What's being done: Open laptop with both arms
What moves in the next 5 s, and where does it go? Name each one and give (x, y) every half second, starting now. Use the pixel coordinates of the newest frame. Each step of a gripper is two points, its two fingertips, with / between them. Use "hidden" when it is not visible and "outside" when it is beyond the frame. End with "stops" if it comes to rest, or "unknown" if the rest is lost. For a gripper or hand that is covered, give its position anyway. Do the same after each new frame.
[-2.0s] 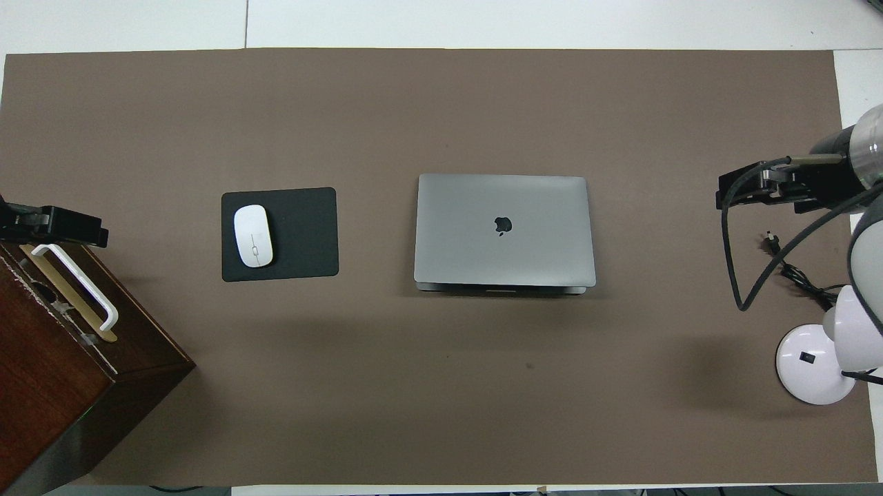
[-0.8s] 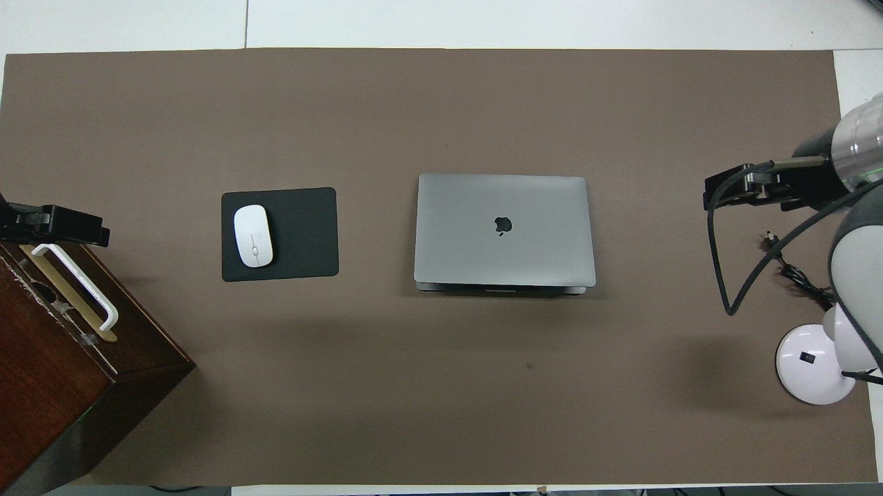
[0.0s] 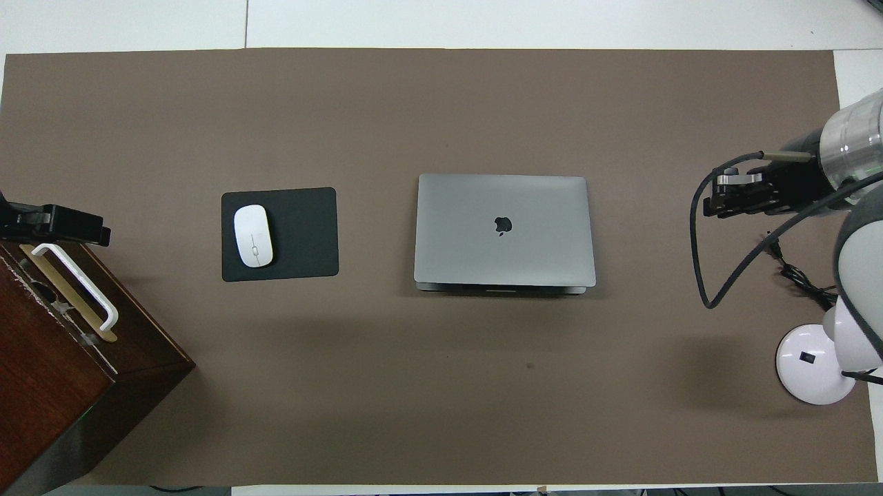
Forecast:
robot's left gripper: (99, 236)/(24, 236) (89, 235)/(55, 235) (75, 216)/(74, 215) (121, 191)/(120, 191) (195, 210)/(195, 210) (270, 241)/(270, 241) (315, 253)/(314, 253) (374, 278)/(374, 278) (410, 302)/(409, 302) (426, 288)/(425, 288) (428, 281)/(427, 280)
robot's right gripper: (721, 208)/(706, 207) (693, 220)/(693, 220) (671, 224)/(671, 223) (659, 228)/(659, 228) (649, 221)/(649, 221) (646, 222)/(645, 222) (640, 224)/(639, 223) (639, 225)/(638, 225) (654, 232)/(623, 218) (636, 247)/(581, 208) (582, 253)/(544, 199)

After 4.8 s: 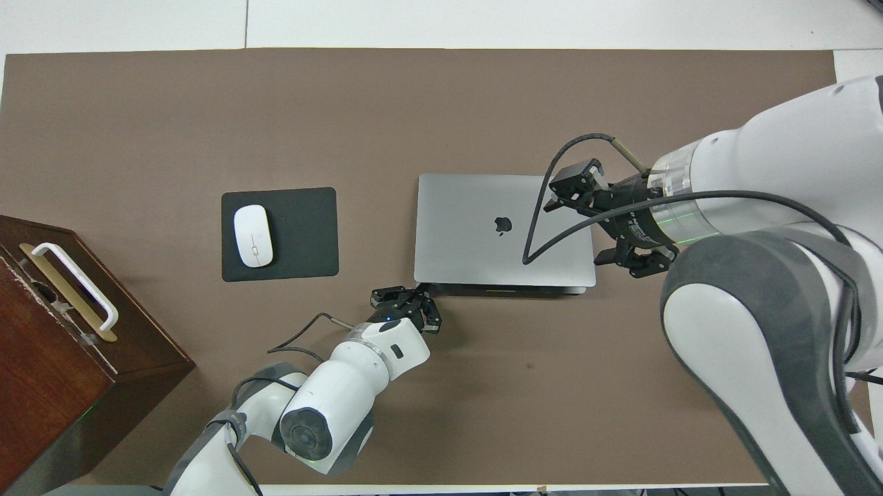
robot's right gripper: (596, 255)/(551, 205) (574, 266)/(542, 212) (556, 268)/(534, 215) (537, 267)/(522, 215) (526, 272)/(514, 222) (519, 292)/(506, 244) (514, 298)/(501, 251) (513, 298)/(498, 252) (516, 289)/(500, 245) (510, 278)/(495, 233) (505, 255)/(491, 208)

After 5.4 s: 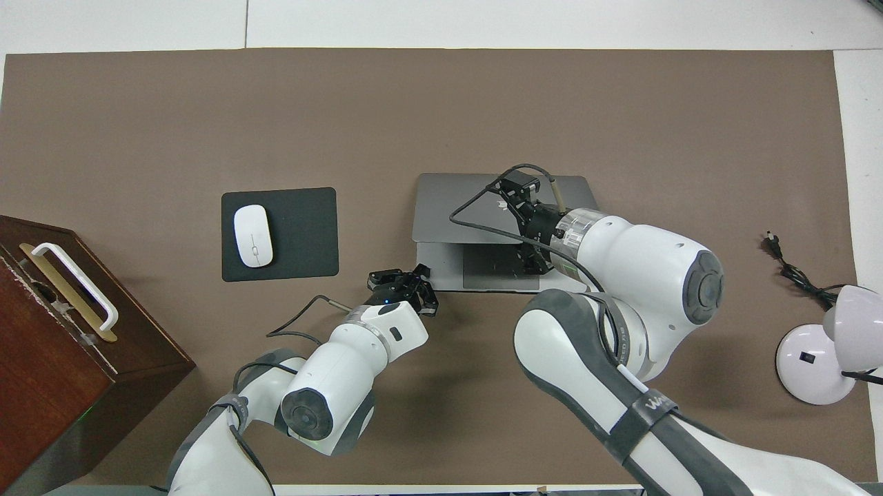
silver laptop: (505, 233) (504, 232) (502, 231) (505, 221) stops
robot's left gripper: (424, 265)/(424, 264) (424, 264)/(424, 263) (424, 264)/(424, 263) (424, 263)/(424, 263) (424, 263)/(424, 263) (424, 263)/(424, 263) (424, 263)/(424, 263) (428, 253)/(428, 252) (419, 241)/(418, 241) (386, 228)/(385, 228) (287, 225)/(286, 225)
robot's right gripper: (505, 235)/(492, 187) (512, 200)/(500, 150) (515, 178)/(504, 127) (523, 158)/(512, 105) (529, 144)/(520, 90) (524, 162)/(509, 107) (567, 214)/(527, 172) (631, 232)/(572, 215) (691, 213)/(629, 212) (720, 240)/(654, 243) (721, 244)/(655, 247)

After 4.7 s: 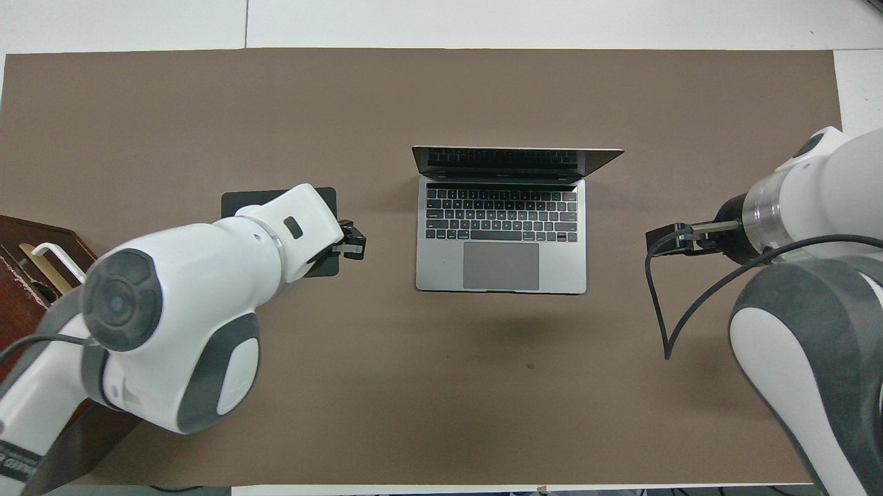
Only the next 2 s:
robot's left gripper: (349, 223)/(349, 223) (224, 235)/(224, 235) (134, 253)/(93, 245) (88, 265)/(17, 258) (60, 257)/outside

